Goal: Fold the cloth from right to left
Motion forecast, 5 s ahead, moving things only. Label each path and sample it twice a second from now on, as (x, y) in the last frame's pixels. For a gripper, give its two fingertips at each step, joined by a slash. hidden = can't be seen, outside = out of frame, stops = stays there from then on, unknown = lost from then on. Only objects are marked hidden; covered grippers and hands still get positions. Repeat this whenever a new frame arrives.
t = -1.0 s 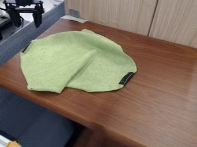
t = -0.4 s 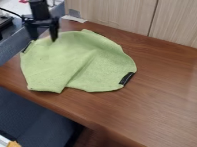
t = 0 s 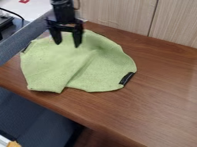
light green cloth: (75, 62) (75, 62) (75, 62) (75, 63) (74, 63) (73, 63) (66, 60) (63, 55) (56, 55) (52, 54) (51, 54)
black robot gripper: (58, 44)/(77, 47) (89, 61)/(108, 67) (106, 73)/(126, 80) (109, 77)/(123, 82) (113, 78)/(120, 81) (112, 75)/(116, 77) (100, 53)/(103, 54) (72, 33)/(76, 34) (50, 41)/(53, 41) (39, 45)/(42, 46) (32, 39)/(40, 39)

